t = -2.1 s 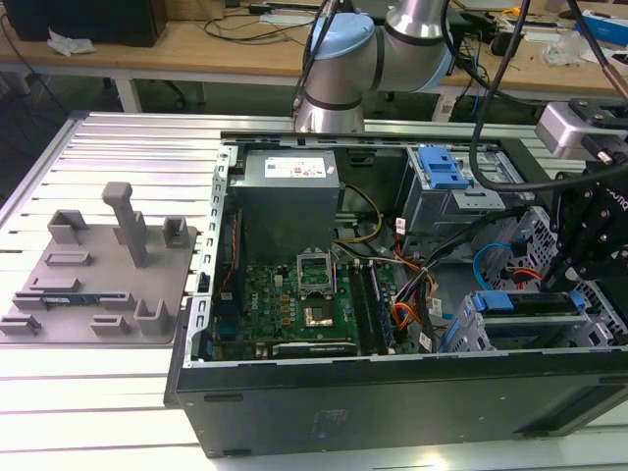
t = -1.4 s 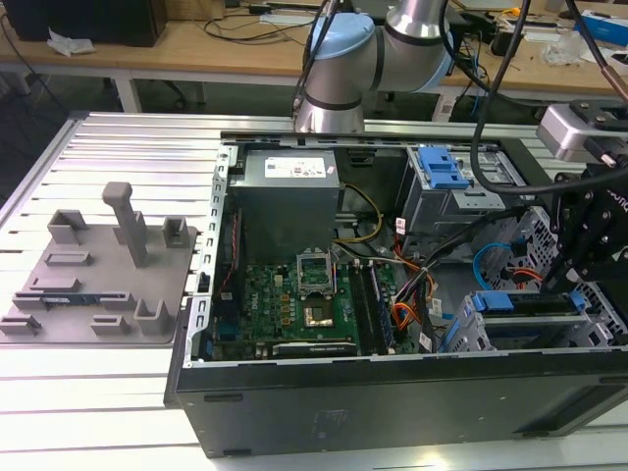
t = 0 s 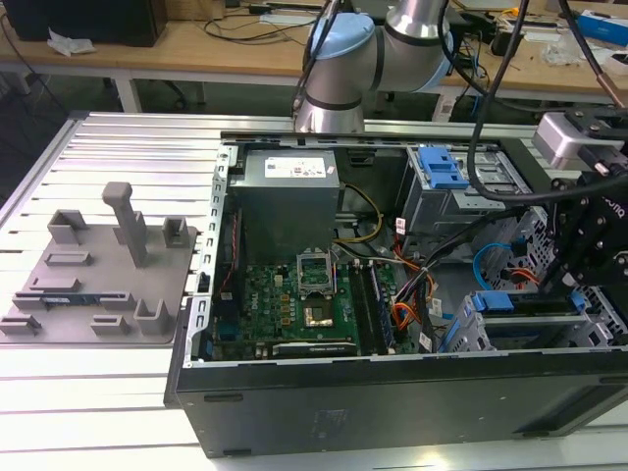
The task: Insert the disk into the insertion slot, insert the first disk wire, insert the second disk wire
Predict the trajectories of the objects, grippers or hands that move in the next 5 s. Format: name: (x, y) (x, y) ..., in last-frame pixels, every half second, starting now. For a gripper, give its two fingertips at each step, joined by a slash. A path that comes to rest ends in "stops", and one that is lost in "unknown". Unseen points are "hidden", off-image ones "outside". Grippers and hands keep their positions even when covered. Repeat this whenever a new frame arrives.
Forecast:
gripper: (554, 285)/(557, 291) (552, 288)/(555, 293) (550, 290)/(554, 295) (554, 275)/(565, 293) (566, 256)/(581, 278) (567, 256)/(582, 277) (567, 256)/(582, 277) (567, 256)/(582, 277) (565, 252)/(579, 273) (558, 242)/(573, 260) (551, 234)/(567, 249)

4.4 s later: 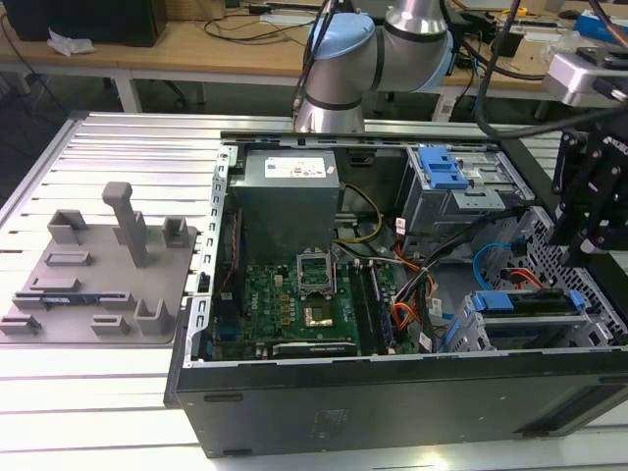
gripper: (559, 243)/(574, 262) (552, 235)/(568, 250) (549, 232)/(564, 247) (539, 231)/(555, 245) (542, 234)/(561, 247) (526, 233)/(545, 246) (514, 236)/(533, 248) (508, 235)/(526, 246) stops

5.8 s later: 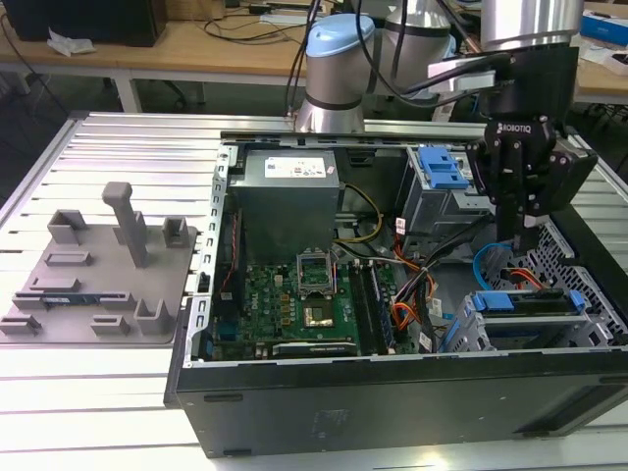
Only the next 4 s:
gripper: (505, 240)/(525, 248) (510, 240)/(531, 248) (508, 241)/(528, 249) (506, 241)/(527, 250) (508, 242)/(524, 249) (511, 245)/(519, 248) (513, 246)/(517, 247) (513, 246)/(518, 248) (514, 252)/(519, 254)

